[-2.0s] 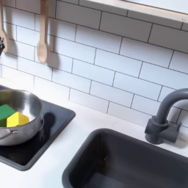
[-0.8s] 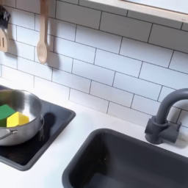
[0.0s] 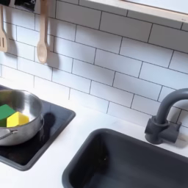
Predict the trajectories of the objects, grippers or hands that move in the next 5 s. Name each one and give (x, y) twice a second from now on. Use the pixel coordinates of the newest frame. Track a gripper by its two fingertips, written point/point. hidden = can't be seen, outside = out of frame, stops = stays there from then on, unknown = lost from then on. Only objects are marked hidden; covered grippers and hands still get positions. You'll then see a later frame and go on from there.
gripper: outside/(30, 2) outside outside outside outside outside outside outside outside outside outside

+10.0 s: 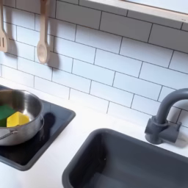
orange toy carrot: hidden hidden hidden hidden hidden (2, 85) (6, 97) (7, 108) stops
gripper: outside outside outside outside outside outside/(8, 90) outside/(12, 96) outside/(16, 99) outside outside outside

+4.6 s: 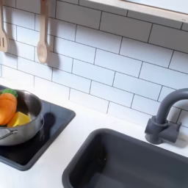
orange toy carrot: (6, 108) (6, 108) (6, 108) (8, 107) (9, 107) (12, 107) (16, 107) stops
steel pot: (12, 117) (12, 117) (12, 117) (14, 117) (15, 117) (18, 117) (21, 117) stops
yellow block: (19, 121) (19, 121) (19, 121) (20, 121) (21, 120) (25, 120) (28, 120) stops
green block: hidden hidden hidden hidden (2, 118) (5, 117) (7, 117) stops

